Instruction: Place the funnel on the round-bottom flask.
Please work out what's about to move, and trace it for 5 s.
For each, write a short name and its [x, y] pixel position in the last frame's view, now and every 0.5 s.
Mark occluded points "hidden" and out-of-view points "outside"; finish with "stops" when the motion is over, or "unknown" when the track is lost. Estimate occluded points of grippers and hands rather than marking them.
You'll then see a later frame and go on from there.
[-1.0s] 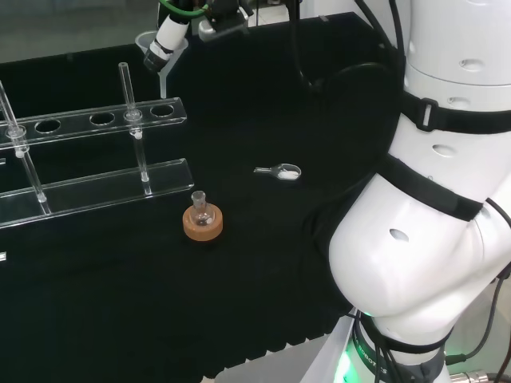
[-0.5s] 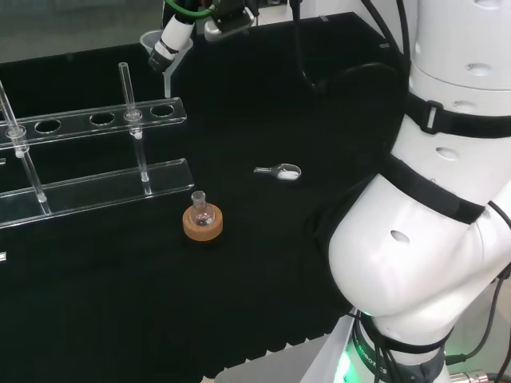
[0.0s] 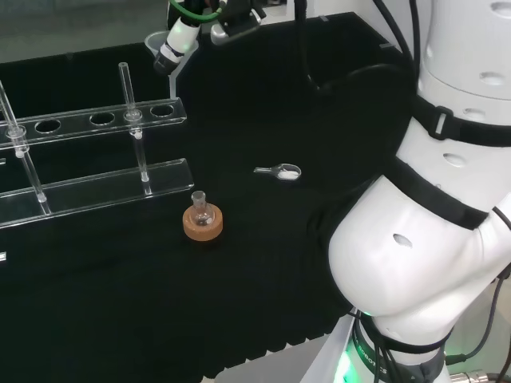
translucent plastic funnel: [172, 56] [184, 71] [196, 86] [200, 101] [202, 114] [201, 125] [194, 136] [190, 147] stops
robot's hand: [180, 57] [195, 73] [207, 90] [206, 99] [208, 112] [215, 133] [203, 139] [202, 150] stops

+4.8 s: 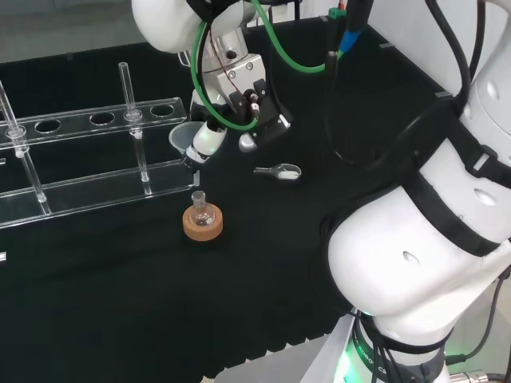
translucent plastic funnel: [194, 148] [192, 151] [194, 153] [195, 156] [195, 160] [198, 164] [196, 177] [193, 182] stops
robot's hand: [205, 150] [204, 153] [207, 155] [206, 158] [205, 162] [209, 166] [208, 180] [205, 184] [206, 181] [198, 172] [180, 153]

